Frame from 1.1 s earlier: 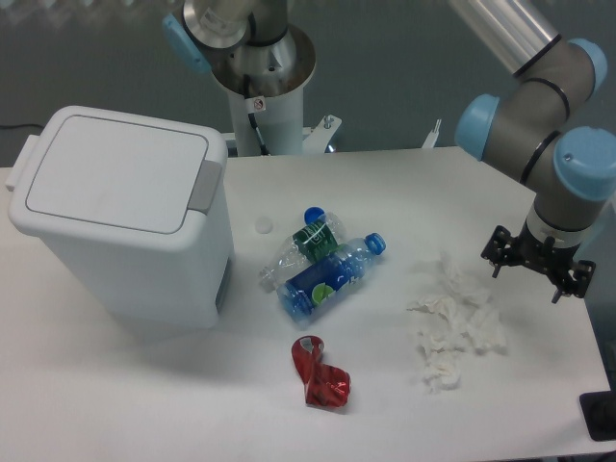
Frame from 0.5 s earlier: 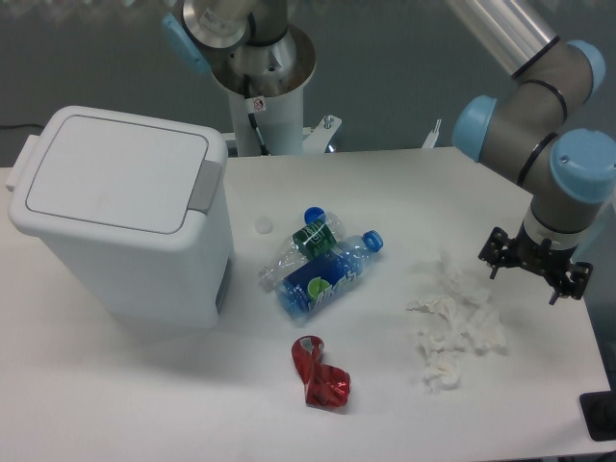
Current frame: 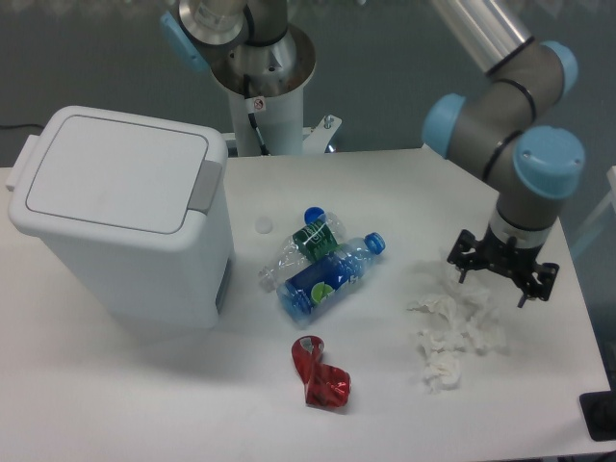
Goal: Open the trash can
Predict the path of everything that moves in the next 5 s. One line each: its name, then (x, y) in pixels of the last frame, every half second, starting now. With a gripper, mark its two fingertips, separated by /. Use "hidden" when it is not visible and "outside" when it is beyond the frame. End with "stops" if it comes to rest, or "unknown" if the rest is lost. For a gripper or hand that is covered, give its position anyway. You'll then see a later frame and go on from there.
white trash can lid: (117, 173) (117, 173) (117, 173) (117, 173) (117, 173) (117, 173) (117, 173) (116, 171) (109, 159) (56, 129) (36, 119)
gripper: (527, 302)/(473, 279) (494, 301)/(431, 288) (409, 268)/(350, 257) (311, 249)/(311, 249) (244, 200)/(244, 200) (217, 188)/(217, 188) (213, 190)/(213, 190) (215, 193)/(215, 193) (217, 195)/(217, 195) (218, 196)/(218, 196) (236, 197)/(208, 189)

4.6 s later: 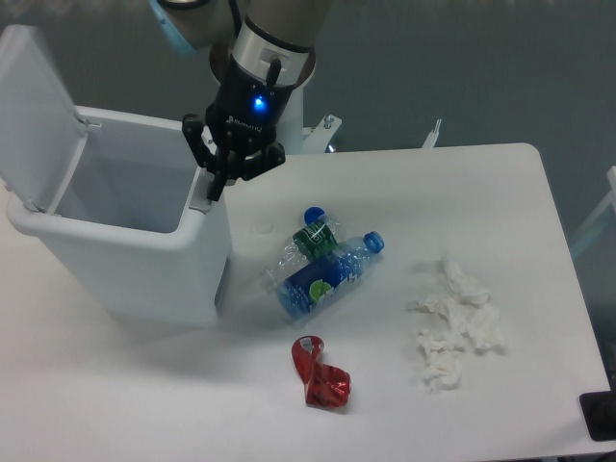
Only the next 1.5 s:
gripper: (219, 196)/(219, 196) (252, 197)/(207, 184) (345, 220)/(280, 210) (433, 247)/(372, 240)

